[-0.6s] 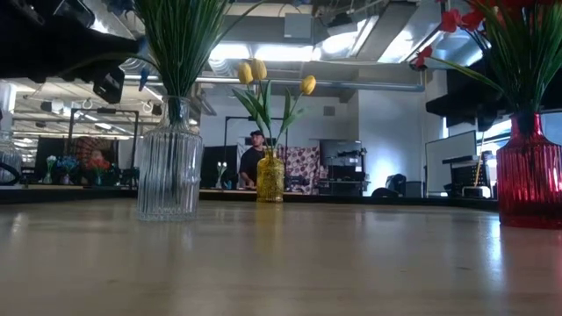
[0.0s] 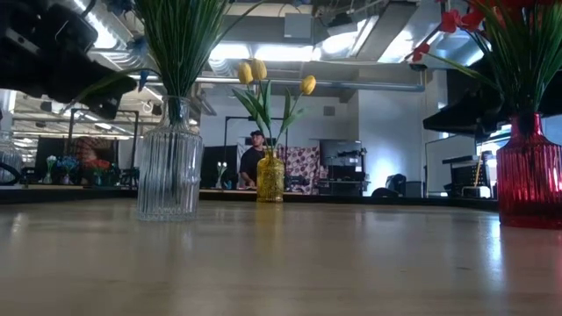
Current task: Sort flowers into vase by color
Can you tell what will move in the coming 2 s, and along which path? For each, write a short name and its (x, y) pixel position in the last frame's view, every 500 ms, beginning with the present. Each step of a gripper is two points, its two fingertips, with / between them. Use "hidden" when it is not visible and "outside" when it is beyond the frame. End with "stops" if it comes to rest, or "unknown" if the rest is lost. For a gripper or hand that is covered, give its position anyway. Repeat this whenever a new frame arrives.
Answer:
robot's right gripper: (422, 129)/(423, 132) (422, 130)/(423, 132) (428, 101)/(428, 104) stops

